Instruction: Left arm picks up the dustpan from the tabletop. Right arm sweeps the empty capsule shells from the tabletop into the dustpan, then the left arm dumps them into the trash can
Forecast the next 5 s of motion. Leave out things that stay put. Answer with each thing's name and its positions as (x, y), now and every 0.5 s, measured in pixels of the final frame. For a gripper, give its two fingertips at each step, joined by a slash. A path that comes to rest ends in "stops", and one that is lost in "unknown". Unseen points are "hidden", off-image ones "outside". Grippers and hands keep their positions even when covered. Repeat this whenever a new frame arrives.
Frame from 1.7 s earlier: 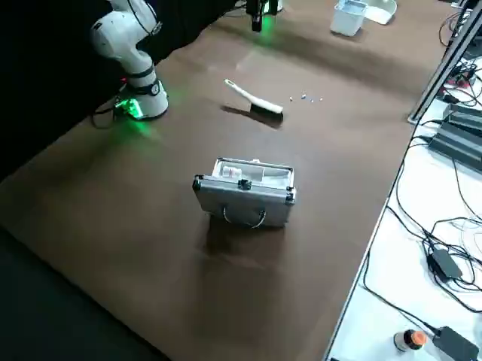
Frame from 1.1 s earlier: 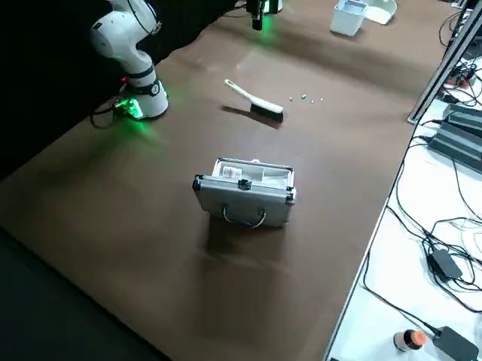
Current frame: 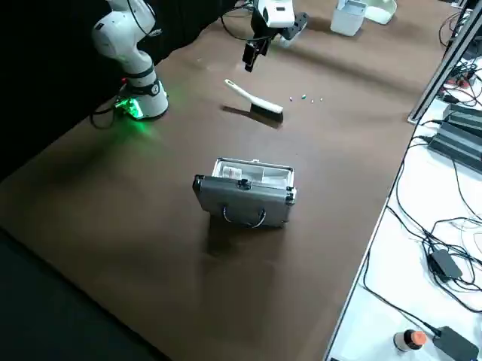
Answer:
robot's right gripper: (250, 70)/(262, 55) (255, 77)/(266, 64) (247, 88)/(255, 77) (244, 94)/(252, 84) (244, 98)/(250, 89) (241, 100)/(246, 93) stops

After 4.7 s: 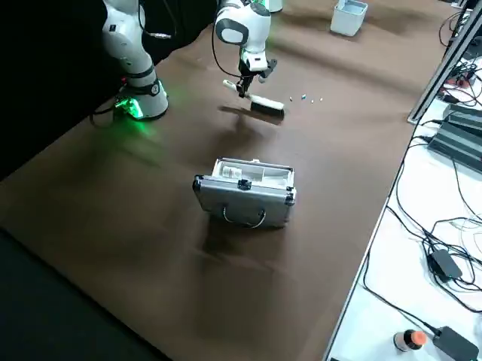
white hand brush with black bristles: (257, 100) (265, 97) (273, 94) (281, 91) (287, 94) (294, 98) (294, 97) (293, 95) (294, 93) (298, 90) (302, 86)
pale green dustpan: hidden hidden hidden hidden hidden (338, 48) (333, 57) (328, 66) (323, 75) stops
robot's left gripper: outside outside outside outside outside (363, 25)/(357, 23) (351, 41)/(345, 39) (344, 45)/(338, 43) (346, 49)/(340, 47) stops
robot's right gripper: (242, 97)/(244, 93) (244, 96)/(247, 93) (258, 90)/(261, 87) (265, 85)/(268, 82) (274, 83)/(278, 80) (280, 90)/(283, 88) (281, 94)/(285, 91) (278, 91)/(281, 89) (280, 87)/(283, 85) (284, 86)/(288, 84) (289, 81)/(293, 79)

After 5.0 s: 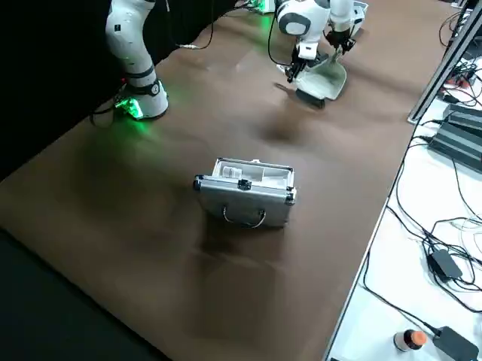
white hand brush with black bristles: (302, 86) (304, 80) (306, 75) (307, 70) (308, 68) (308, 66) (309, 64) (310, 63) (309, 63) (302, 66) (296, 70)
pale green dustpan: (323, 76) (323, 76) (323, 76) (323, 76) (323, 76) (323, 76) (323, 76) (323, 76) (328, 69) (340, 52) (353, 35)
small capsule shell: hidden hidden hidden hidden hidden (325, 90) (325, 90) (325, 90) (331, 83) (345, 64) (359, 46)
small capsule shell: hidden hidden hidden (332, 84) (333, 84) (333, 84) (334, 83) (334, 83) (339, 77) (352, 60) (366, 43)
robot's left gripper: (344, 51)/(338, 49) (344, 51)/(338, 49) (344, 51)/(338, 49) (344, 51)/(338, 49) (344, 51)/(338, 49) (345, 50)/(339, 48) (345, 50)/(339, 48) (345, 50)/(339, 48) (344, 50)/(338, 48) (351, 44)/(345, 42) (363, 33)/(357, 30)
robot's right gripper: (289, 81)/(293, 79) (292, 77)/(295, 75) (292, 71)/(296, 69) (293, 63)/(297, 60) (294, 59)/(297, 57) (295, 57)/(299, 55) (294, 59)/(297, 56) (296, 56)/(299, 53) (298, 53)/(301, 50) (297, 55)/(300, 52) (287, 60)/(291, 56)

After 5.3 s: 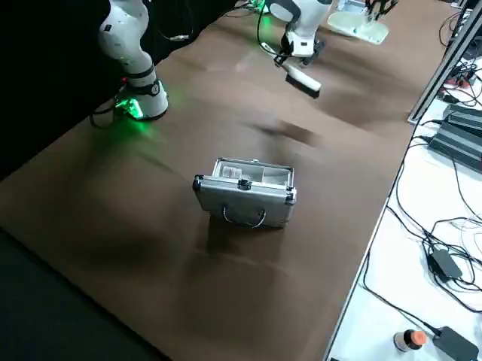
white hand brush with black bristles: (293, 71) (273, 83) (253, 94) (249, 100) (256, 102) (255, 104) stops
pale green dustpan: (359, 26) (372, 15) (385, 4) hidden hidden hidden hidden hidden hidden hidden hidden
robot's left gripper: (375, 19)/(369, 16) (391, 2)/outside outside outside outside outside outside outside outside outside outside
robot's right gripper: (278, 65)/(282, 61) (252, 79)/(256, 75) (235, 89)/(238, 86) (229, 93)/(233, 90) (241, 96)/(244, 93) (240, 100)/(243, 97) (241, 102)/(244, 99) (241, 102)/(244, 99) (240, 103)/(245, 98) (239, 104)/(246, 97) (254, 83)/(267, 70)

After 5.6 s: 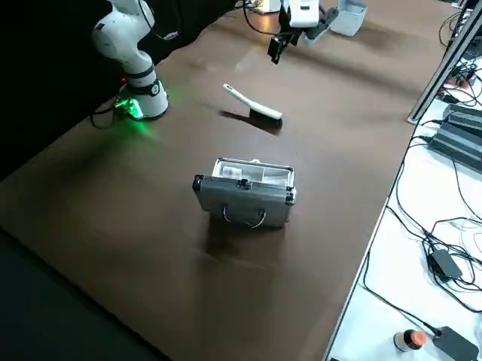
robot's right gripper: (276, 61)/(293, 44) (287, 48)/(304, 32) (276, 28)/(295, 13) (274, 29)/(295, 16) (275, 28)/(295, 16) stops

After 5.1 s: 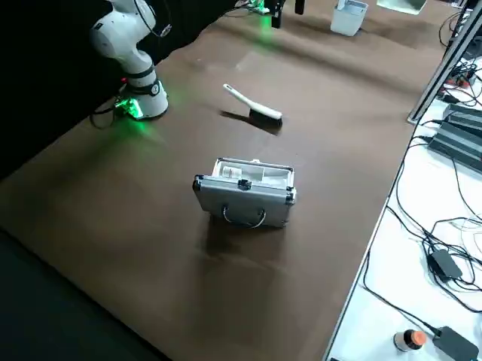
pale green dustpan: (403, 2) (395, 5) (387, 8) (385, 8) (384, 8) (383, 9) stops
robot's right gripper: (277, 27)/(298, 14) (278, 30)/(298, 17) (278, 31)/(299, 18) (281, 30)/(301, 15) (282, 31)/(302, 16) (282, 33)/(302, 18) (282, 34)/(302, 19) (282, 36)/(302, 20) (281, 37)/(302, 22) (281, 38)/(302, 23) (281, 42)/(302, 26)

